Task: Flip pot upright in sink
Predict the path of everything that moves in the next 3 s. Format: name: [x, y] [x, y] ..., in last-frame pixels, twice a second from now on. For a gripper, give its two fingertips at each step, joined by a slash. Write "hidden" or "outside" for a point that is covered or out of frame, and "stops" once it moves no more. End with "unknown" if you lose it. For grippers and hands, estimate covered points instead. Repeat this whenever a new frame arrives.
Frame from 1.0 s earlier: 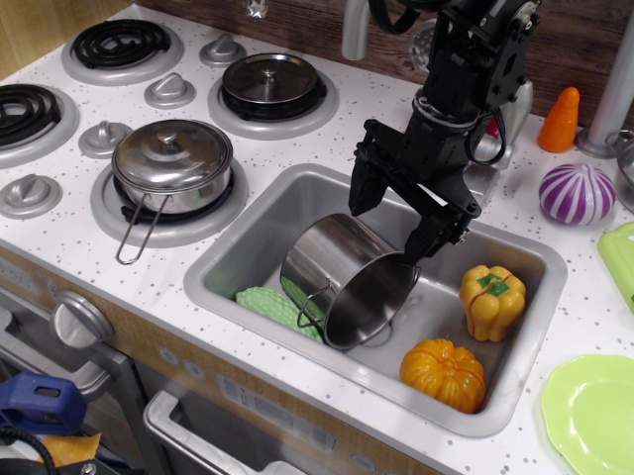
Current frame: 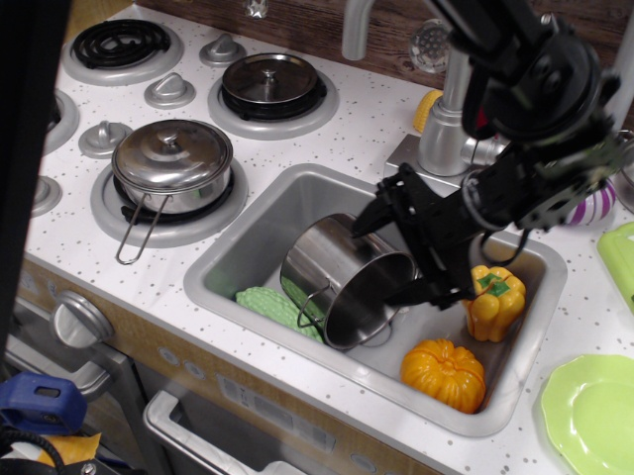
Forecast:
steel two-handled pot: [348, 281] [346, 281] [340, 274] [372, 297] [372, 298] [358, 285] [350, 277]
black robot gripper: [354, 235]/[387, 302] [326, 231]/[349, 298] [308, 227]/[331, 267] [317, 253]/[329, 273] [316, 248]/[326, 264] [294, 238]/[306, 271] [280, 232]/[294, 275]

